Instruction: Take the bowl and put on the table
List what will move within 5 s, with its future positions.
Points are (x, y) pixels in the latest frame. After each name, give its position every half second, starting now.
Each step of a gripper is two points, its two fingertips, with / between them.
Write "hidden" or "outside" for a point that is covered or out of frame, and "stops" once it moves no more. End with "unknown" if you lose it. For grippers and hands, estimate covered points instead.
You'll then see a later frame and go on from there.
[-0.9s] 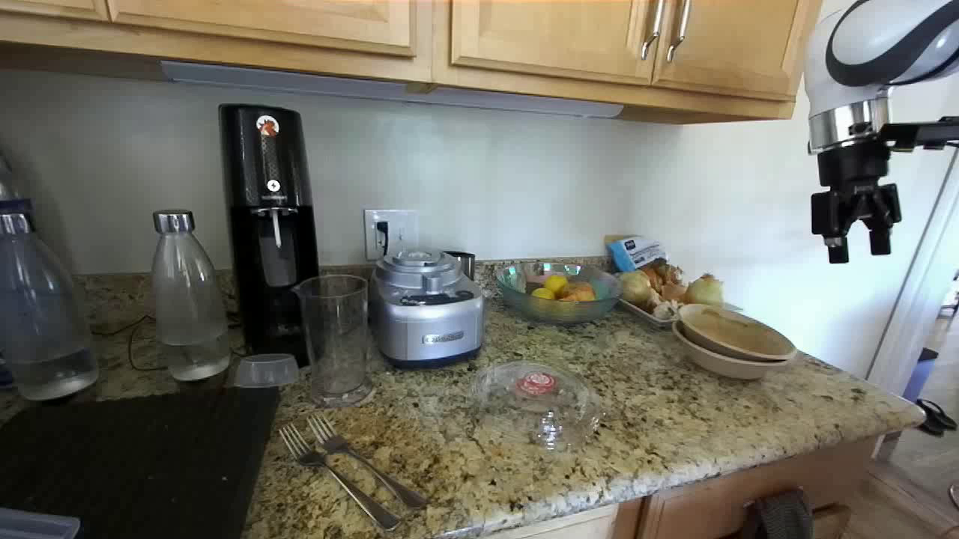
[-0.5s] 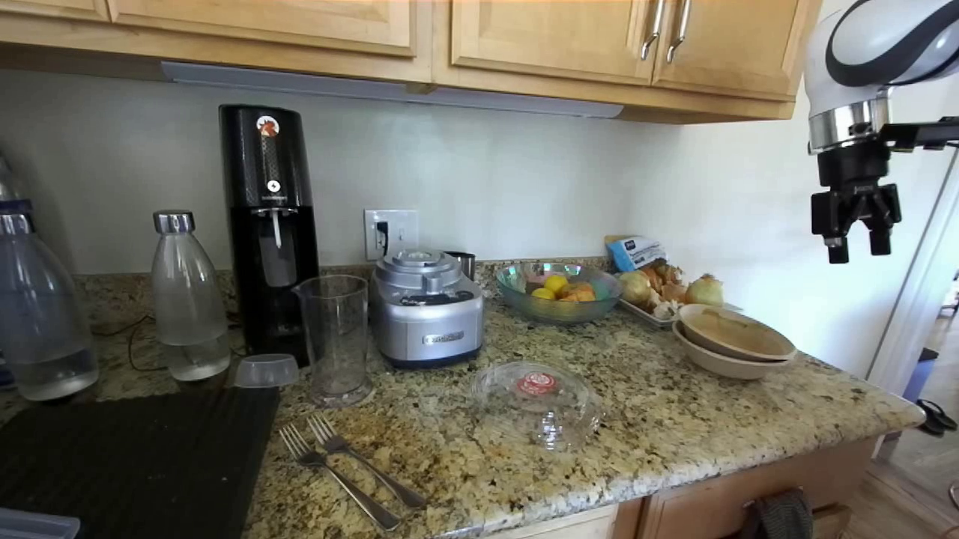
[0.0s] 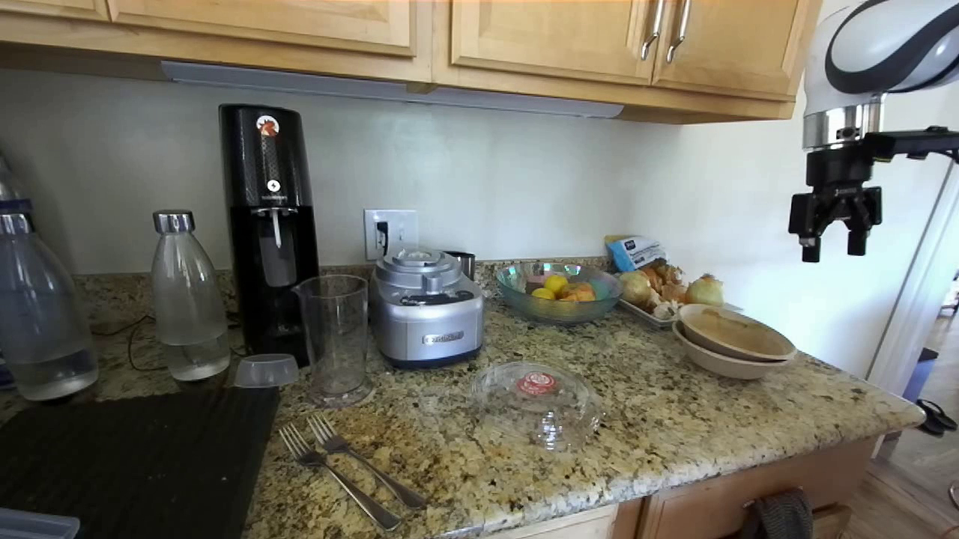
gripper: (853, 255)/(812, 262) (808, 291)/(762, 299) (792, 302)/(747, 311) (773, 318)/(729, 327) (735, 329)/(695, 337) (729, 316)/(691, 327) (724, 322)/(686, 335) (724, 318)/(686, 330) (724, 323)/(692, 334) (723, 325)/(691, 334) (711, 334)/(696, 338)

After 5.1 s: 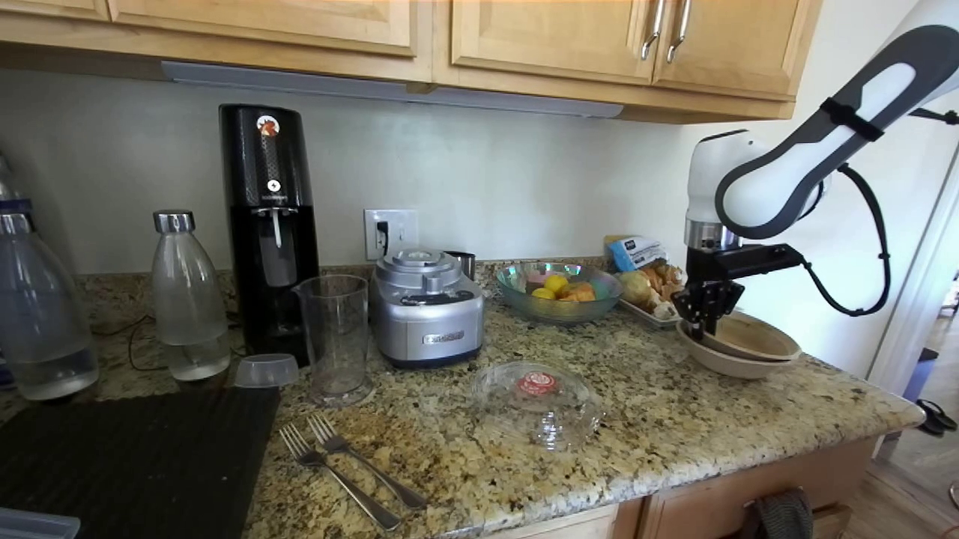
beige oval paper bowl: (740, 335) (737, 335) (735, 328) (728, 318) (711, 308) (693, 305) (673, 333) (663, 360) (655, 371) (648, 368) (647, 369)
gripper: (709, 335)/(697, 338) (702, 333)/(699, 334) (707, 312)/(705, 313) (711, 299)/(709, 300) (699, 286)/(697, 288) (681, 291)/(679, 293) (668, 321)/(667, 323) (659, 365)/(658, 367) (653, 381)/(653, 383) (646, 377)/(645, 388) (649, 356)/(645, 383)

